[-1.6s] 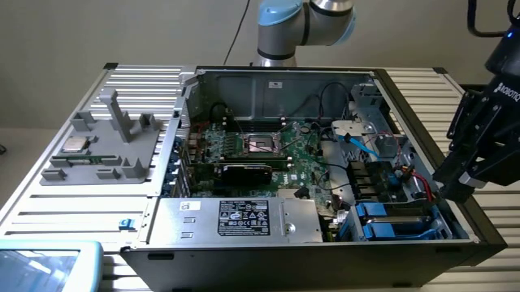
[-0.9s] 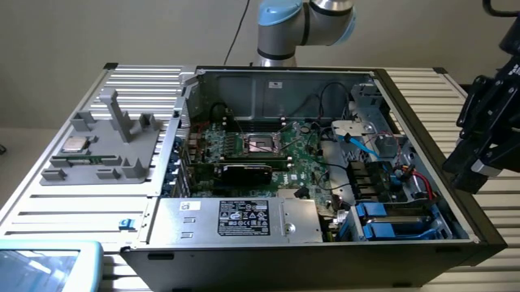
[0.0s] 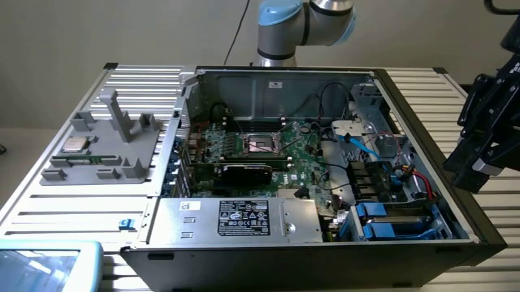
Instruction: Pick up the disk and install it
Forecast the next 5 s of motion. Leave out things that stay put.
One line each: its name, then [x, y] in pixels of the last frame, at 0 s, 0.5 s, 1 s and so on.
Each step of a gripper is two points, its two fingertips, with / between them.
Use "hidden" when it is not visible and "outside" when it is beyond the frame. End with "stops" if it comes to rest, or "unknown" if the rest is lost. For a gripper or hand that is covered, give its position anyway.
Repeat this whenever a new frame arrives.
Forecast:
gripper: [464, 187]/[455, 171] [464, 187]/[455, 171] [465, 188]/[456, 173] [466, 193]/[457, 177] [464, 195]/[456, 177] [462, 193]/[454, 175] [459, 190]/[451, 172] [450, 179]/[444, 161] [447, 176]/[442, 157] [452, 184]/[446, 164] [459, 197]/[452, 176]

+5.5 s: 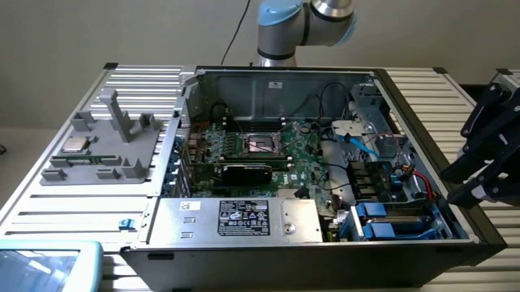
gripper: [459, 202]/[451, 180] [460, 207]/[449, 184] [462, 211]/[449, 188] [465, 214]/[449, 191] [467, 217]/[449, 193] [469, 217]/[450, 194] [471, 219]/[450, 197] [472, 220]/[449, 198] [468, 216]/[445, 194] [464, 215]/[442, 194] [461, 217]/[439, 196]

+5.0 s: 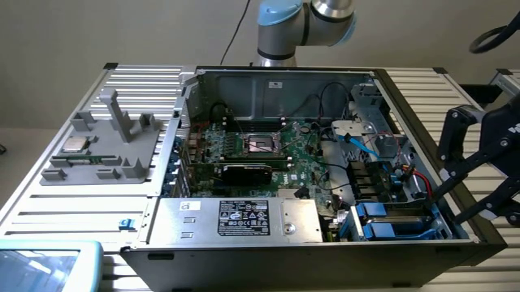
gripper: [461, 217]/[439, 196] [459, 220]/[437, 199] [457, 218]/[436, 197] [453, 217]/[433, 196] [451, 219]/[431, 199] [450, 221]/[430, 200] [449, 221]/[429, 201] [448, 220]/[428, 200] [446, 218]/[427, 199] [442, 217]/[424, 198] [439, 216]/[421, 198]

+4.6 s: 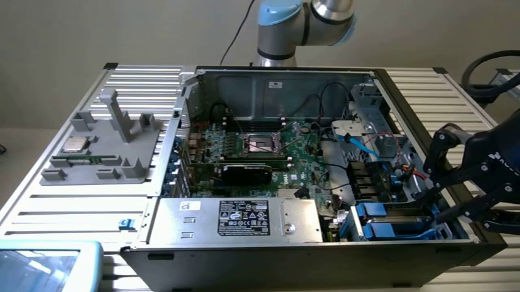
gripper: [442, 217]/[423, 198] [438, 216]/[421, 198] [438, 215]/[420, 197] [436, 213]/[419, 195] [436, 211]/[419, 193] [438, 213]/[421, 195] [438, 213]/[422, 196] [436, 211]/[425, 199] [436, 213]/[425, 201] [433, 209]/[422, 197] [432, 208]/[421, 196]

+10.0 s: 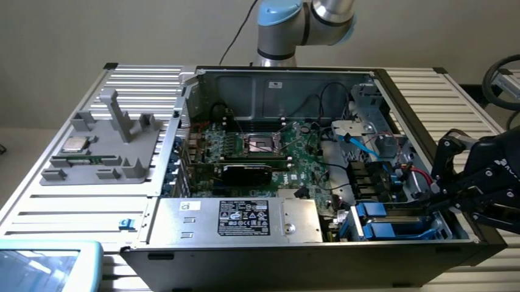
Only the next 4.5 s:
red cable with black connector: [420, 187] [420, 188] [421, 191] [422, 195] [422, 196] [422, 197] [422, 198] stops
gripper: [431, 205]/[427, 201] [431, 206]/[428, 202] [431, 208]/[428, 205] [434, 216]/[430, 212] [435, 219]/[431, 215] [435, 219]/[431, 215] [435, 220]/[431, 216] [435, 220]/[430, 216] [436, 224]/[432, 220] [437, 225]/[432, 221]

